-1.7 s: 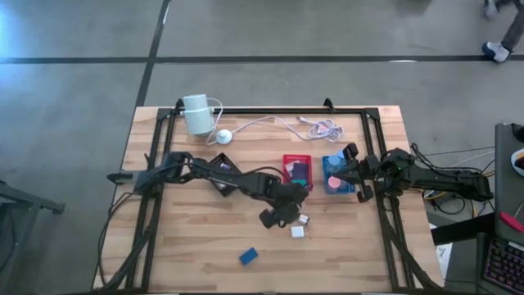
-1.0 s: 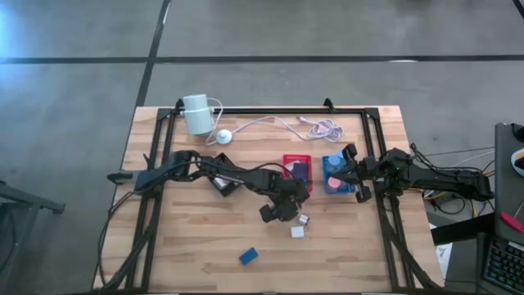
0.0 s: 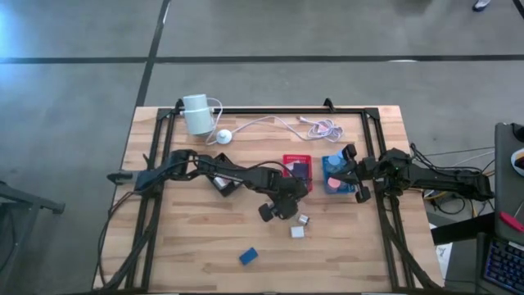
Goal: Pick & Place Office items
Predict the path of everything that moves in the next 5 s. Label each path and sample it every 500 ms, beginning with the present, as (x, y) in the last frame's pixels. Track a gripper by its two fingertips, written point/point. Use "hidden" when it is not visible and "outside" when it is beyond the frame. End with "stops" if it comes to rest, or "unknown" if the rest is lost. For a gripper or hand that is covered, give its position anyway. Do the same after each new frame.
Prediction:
teal charger cube: hidden (263, 197) (228, 183) (205, 165) (202, 164) (202, 161) (201, 157) (211, 154) (226, 166) (228, 172) (230, 172)
robot's left gripper: (296, 208)/(287, 213) (283, 197)/(275, 205) (238, 179)/(233, 190) (205, 156)/(205, 167) (204, 157)/(205, 168) (206, 159)/(207, 170) (203, 151)/(205, 161) (213, 148)/(216, 157) (228, 160)/(230, 168) (228, 167)/(231, 176) (228, 165)/(231, 177)

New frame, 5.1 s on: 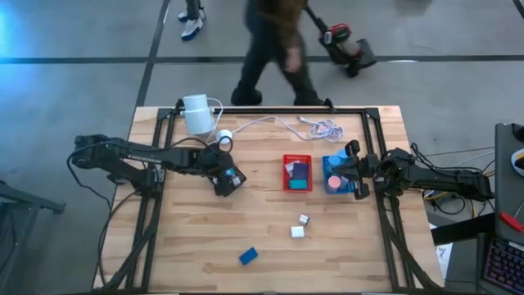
robot's left gripper: (229, 164)/(232, 176) (229, 161)/(233, 176) (221, 154)/(222, 166) (216, 154)/(216, 155) (209, 156)/(209, 157) (210, 159)/(210, 159) (210, 158)/(210, 159) (225, 177)/(225, 178) (239, 212)/(239, 215) (247, 237)/(250, 252) (245, 242)/(252, 262)

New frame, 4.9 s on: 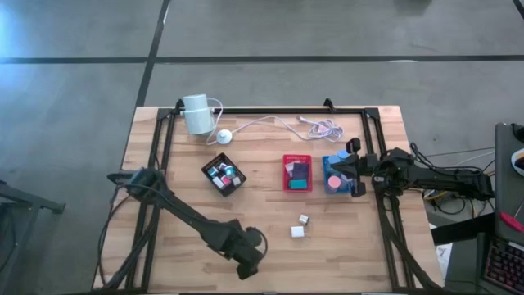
blue rectangular box: hidden hidden hidden hidden hidden (223, 166) (219, 163) (219, 160) (227, 158) (255, 155) (272, 147)
robot's left gripper: (244, 241)/(251, 261) (245, 241)/(252, 261) (243, 240)/(248, 259) (245, 242)/(246, 251) (253, 215)/(253, 225) (230, 167)/(230, 176) (221, 162)/(221, 171) (220, 157)/(220, 166) (227, 157)/(227, 165) (256, 155)/(256, 163) (274, 145)/(273, 153)
robot's right gripper: (330, 166)/(330, 165) (330, 166)/(330, 166) (330, 166)/(330, 166) (329, 167)/(329, 167) (328, 167)/(328, 167) (326, 170)/(326, 170) (327, 175)/(327, 175) (333, 173)/(333, 173) (329, 164)/(329, 159) (308, 181)/(307, 162) (285, 166)/(288, 146)

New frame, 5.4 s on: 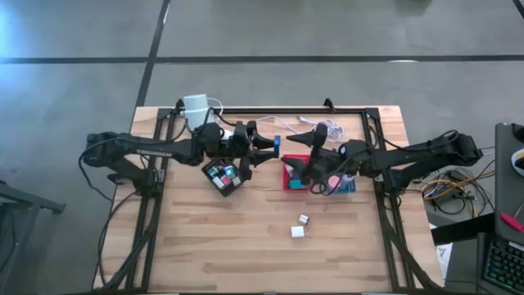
blue rectangular box: (277, 146) (282, 147) (281, 149) (280, 151) (289, 149) (305, 156) (321, 161) (329, 162) (336, 162) (342, 161) (330, 159)
robot's left gripper: (279, 144)/(278, 152) (284, 146)/(283, 154) (283, 147)/(283, 155) (283, 148)/(281, 161) (271, 150)/(269, 165) (232, 153)/(231, 164) (213, 161)/(213, 162) (210, 165)/(210, 165) (211, 166)/(211, 167) (211, 165)/(211, 166) (207, 156)/(207, 157)
robot's right gripper: (281, 158)/(287, 138) (278, 161)/(282, 141) (276, 160)/(279, 144) (276, 159)/(279, 144) (282, 158)/(285, 141) (301, 164)/(302, 145) (320, 174)/(317, 154) (338, 180)/(334, 161) (349, 177)/(346, 158) (345, 173)/(344, 155) (331, 166)/(332, 148)

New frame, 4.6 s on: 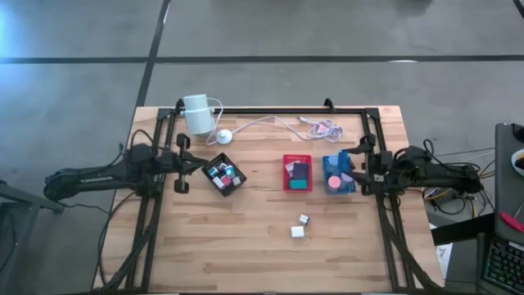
blue rectangular box: (343, 161) (327, 158) (312, 155) (307, 157) (301, 158) hidden hidden hidden hidden hidden (301, 170)
robot's right gripper: (343, 171)/(342, 153) (328, 165)/(329, 147) (307, 163)/(309, 146) (300, 165)/(303, 150) (296, 168)/(299, 153) (294, 173)/(298, 159) (294, 176)/(297, 162) (294, 178)/(297, 162) (292, 175)/(296, 158) (307, 167)/(308, 155) (326, 166)/(326, 163)

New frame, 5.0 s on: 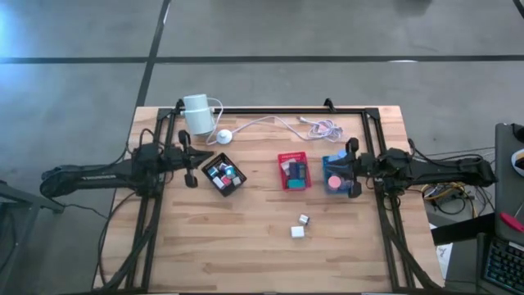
large white charger: (297, 232) (297, 232) (297, 232) (297, 232) (297, 232) (297, 232) (297, 233) (296, 233) (295, 233) (294, 233) (284, 227)
robot's left gripper: (213, 153)/(213, 153) (230, 158)/(230, 159) (265, 192)/(265, 193) (292, 210)/(292, 219) (300, 219)/(300, 235) (298, 226)/(299, 242) (296, 226)/(298, 242) (295, 227)/(296, 243) (297, 230)/(297, 240) (295, 229)/(294, 239) (269, 206)/(268, 217)
robot's right gripper: (326, 166)/(326, 163) (334, 172)/(334, 172) stops

